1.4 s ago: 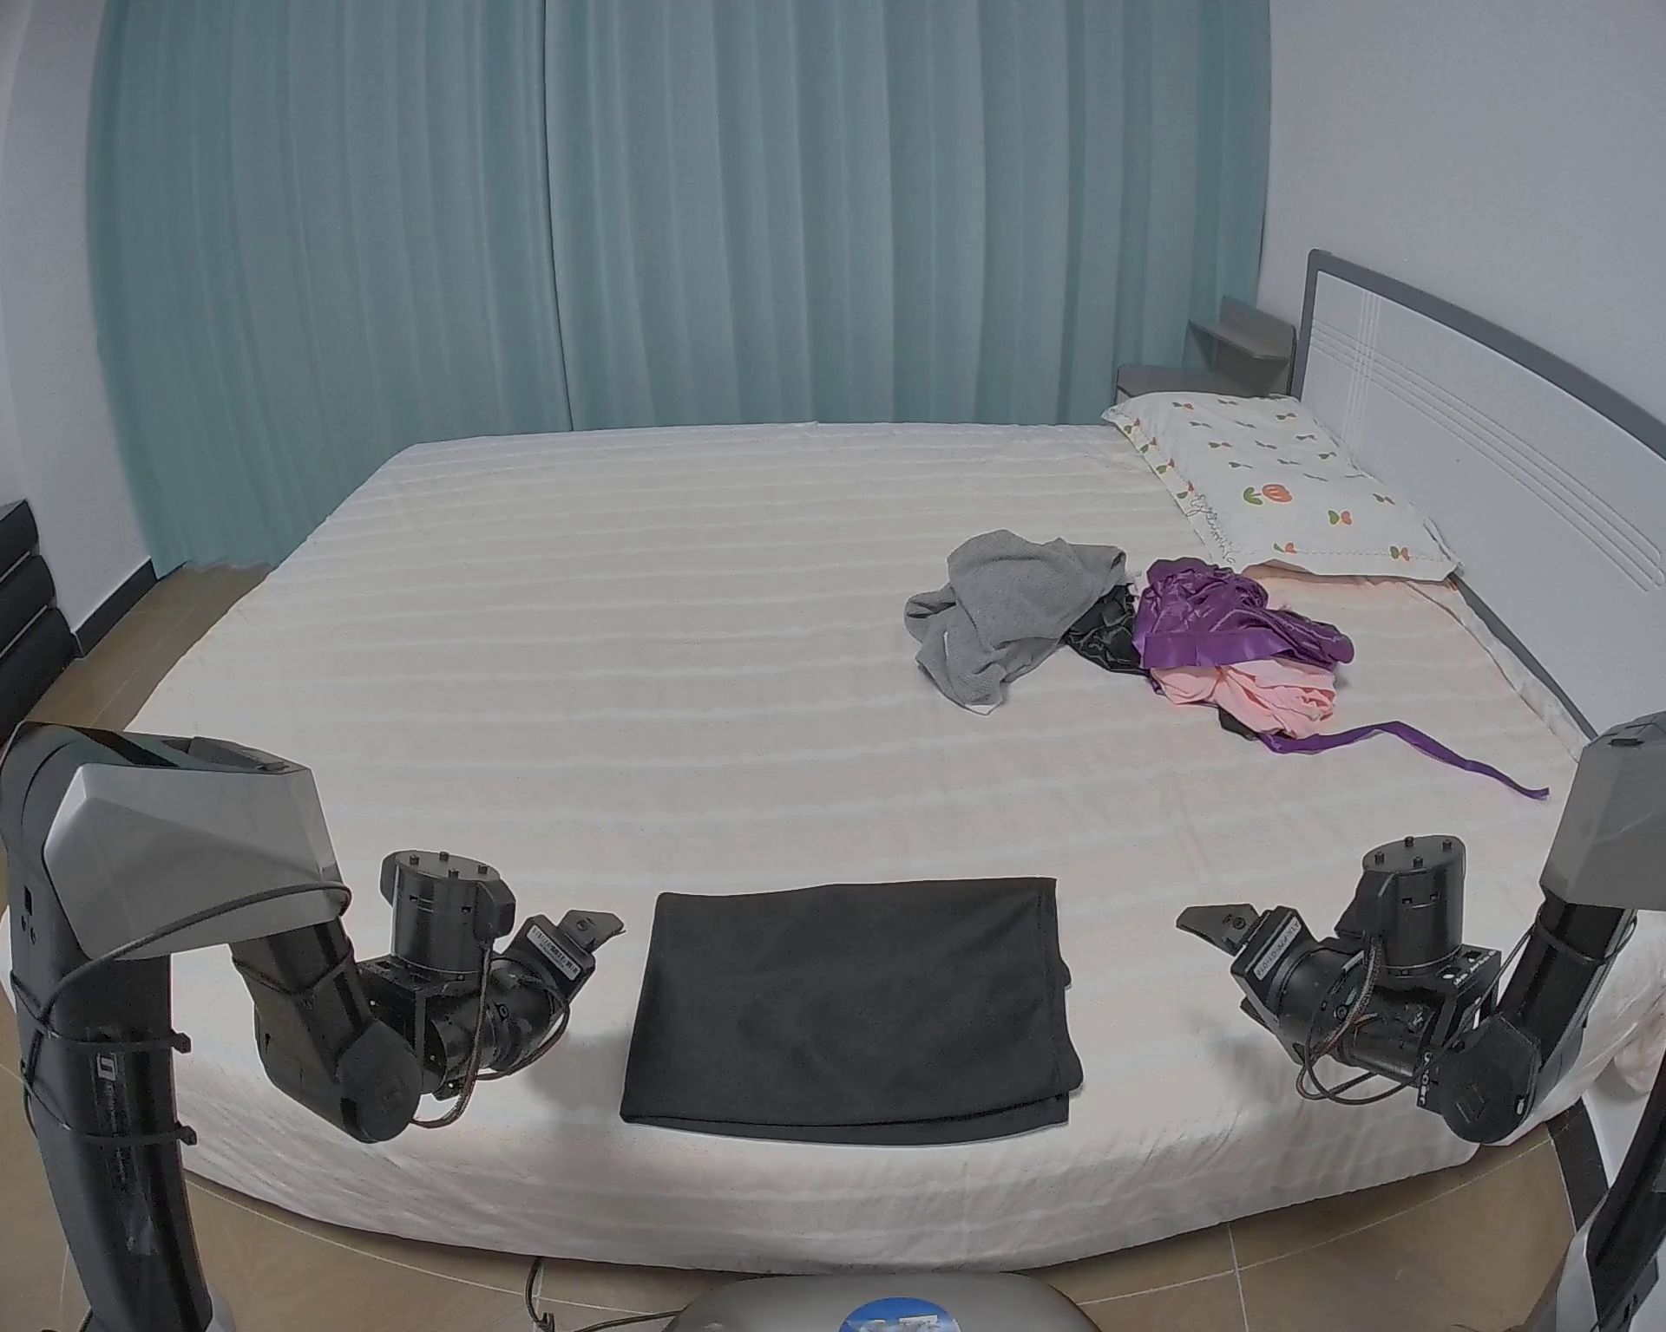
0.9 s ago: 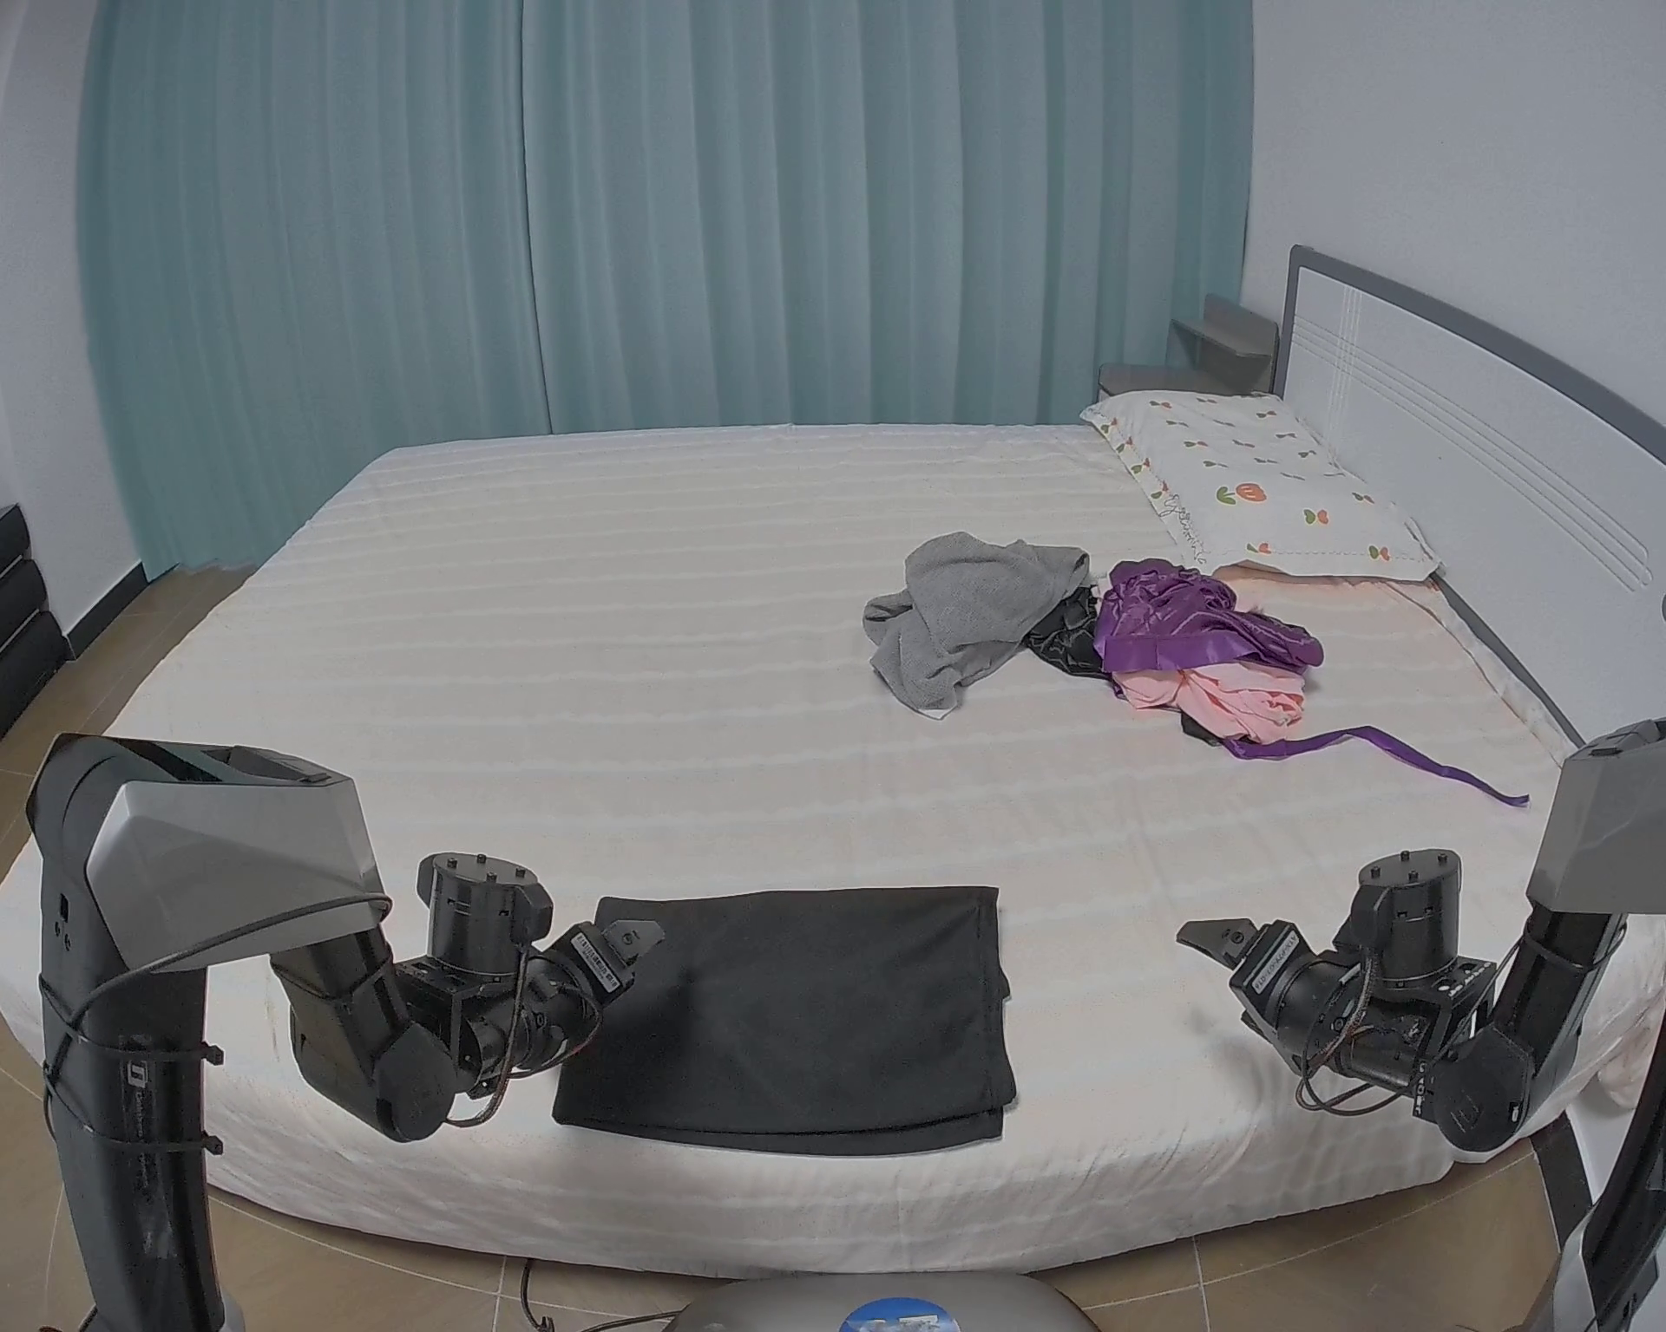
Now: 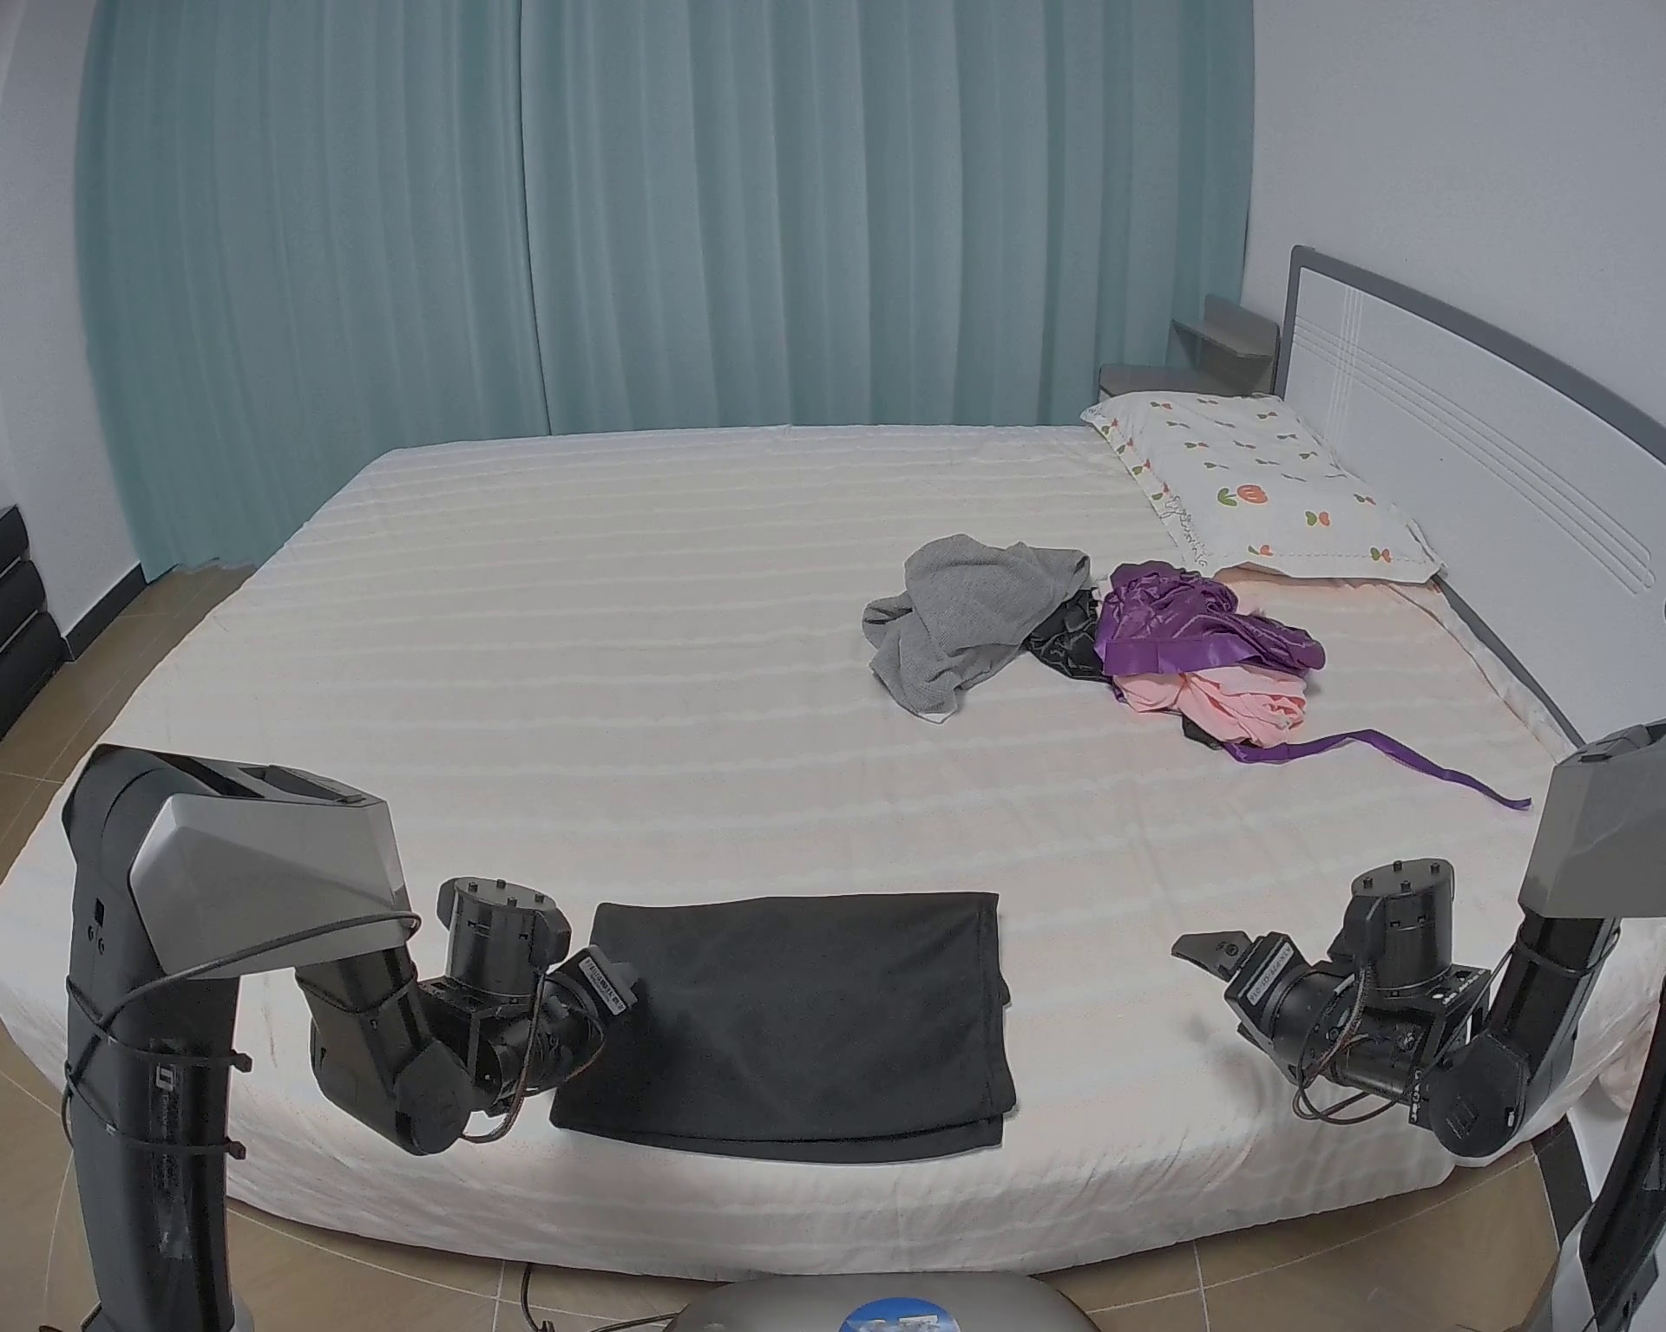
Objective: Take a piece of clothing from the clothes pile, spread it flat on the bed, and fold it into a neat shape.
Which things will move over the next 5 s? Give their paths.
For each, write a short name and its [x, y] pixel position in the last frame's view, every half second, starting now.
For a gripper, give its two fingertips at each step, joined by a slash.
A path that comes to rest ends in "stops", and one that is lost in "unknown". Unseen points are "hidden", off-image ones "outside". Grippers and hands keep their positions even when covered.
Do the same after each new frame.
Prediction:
folded black garment: [784, 1025] [781, 1026] [779, 1027] [785, 1029] [789, 1032] [779, 1034] [774, 1038] [775, 1042] [776, 1047] stops
robot's left gripper: [584, 1007]/[630, 974] [589, 1000]/[595, 996] [583, 1003]/[588, 998] [581, 1001]/[586, 997] [572, 997]/[577, 993] [552, 1001]/[557, 996] [545, 1005]/[550, 1001] [545, 1007]/[550, 1002] [551, 1015]/[556, 1011] [524, 1058]/[607, 986] [511, 1024]/[590, 947]

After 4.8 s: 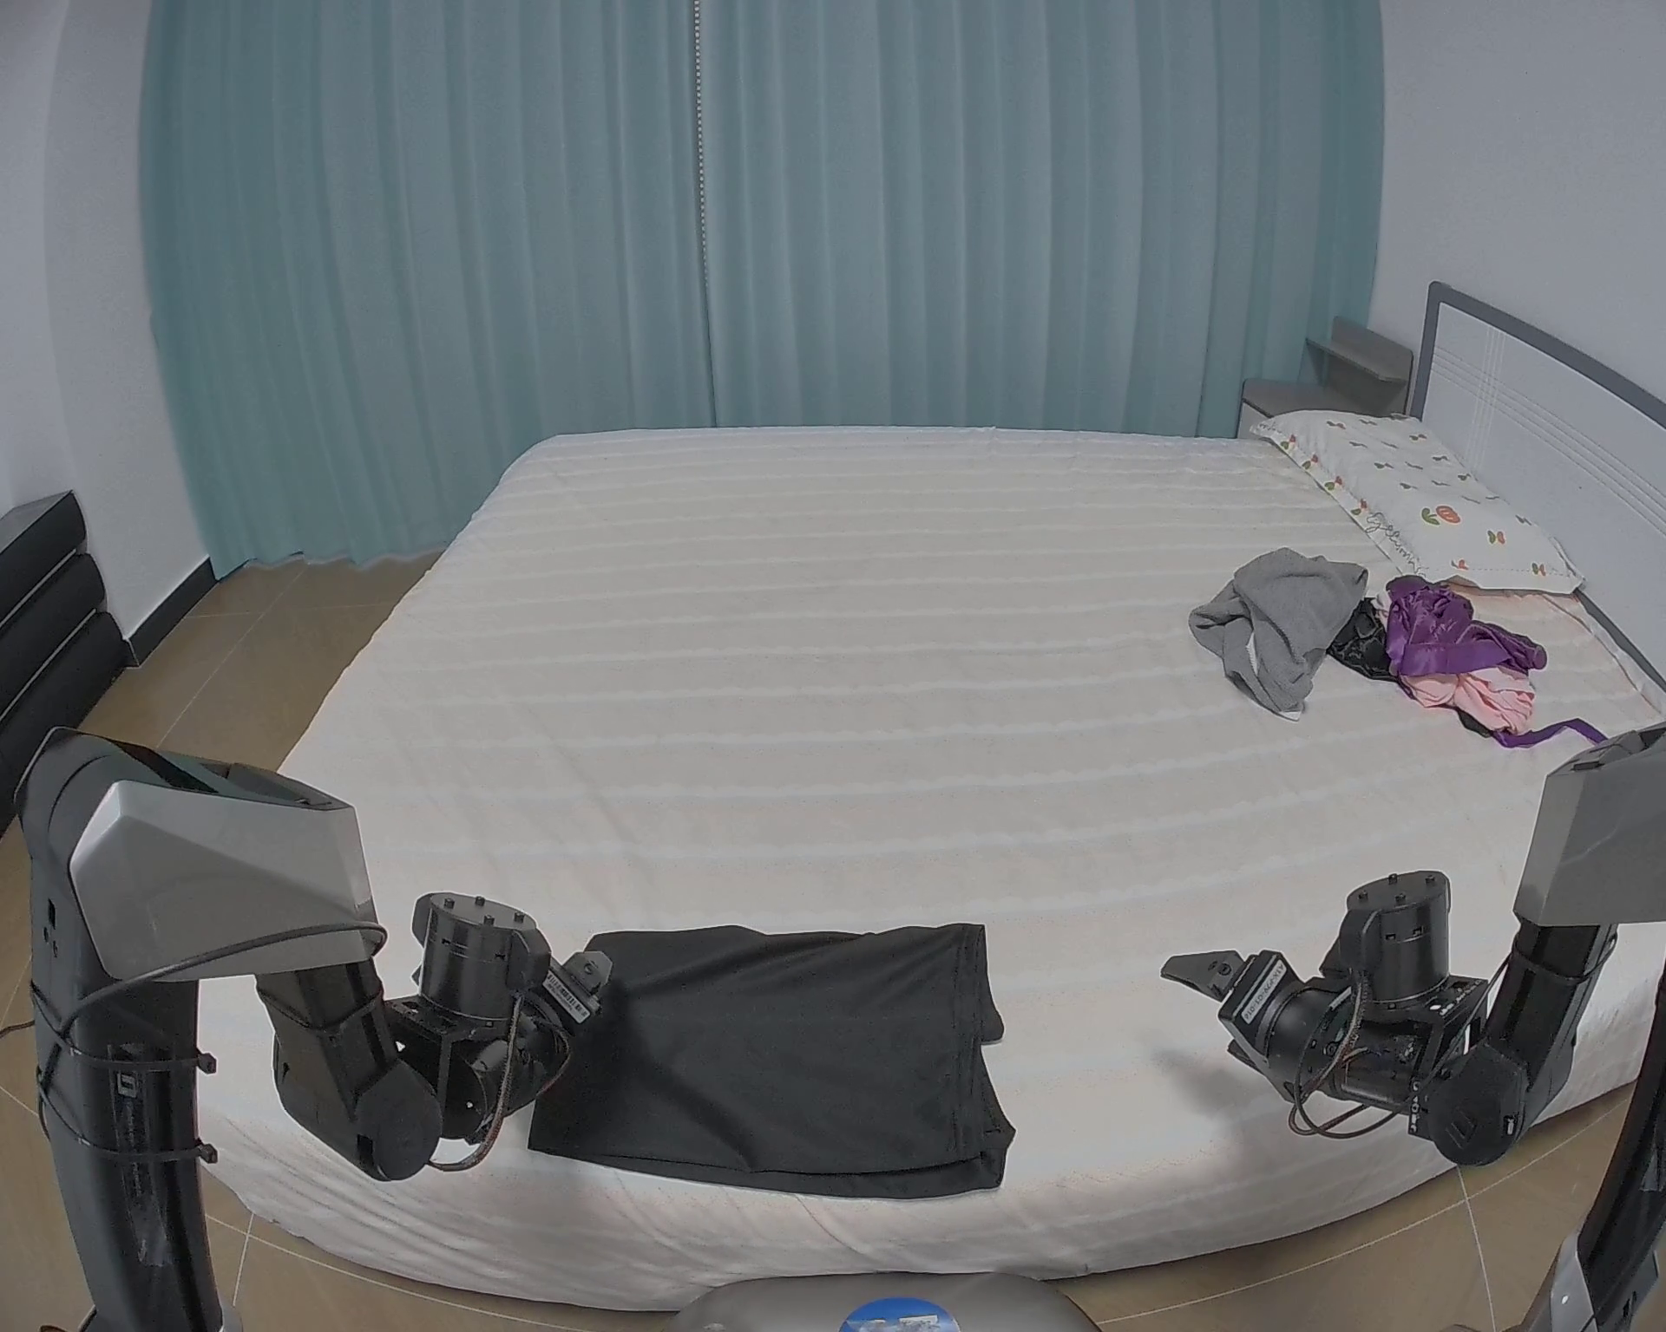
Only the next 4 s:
robot's left gripper: [521, 1041]/[601, 966] [455, 925]/[533, 837] [287, 796]/[367, 700] [119, 848]/[200, 782] outside outside [15, 1054]/[123, 1110] [60, 1092]/[176, 1155] [85, 1111]/[205, 1180]
robot's right gripper: [1170, 970]/[1234, 1046] [1224, 891]/[1289, 963] [1409, 819]/[1479, 862] [1529, 996]/[1603, 980] [1595, 1090]/outside outside [1602, 1081]/outside [1582, 1102]/outside [1563, 1122]/[1653, 1059]

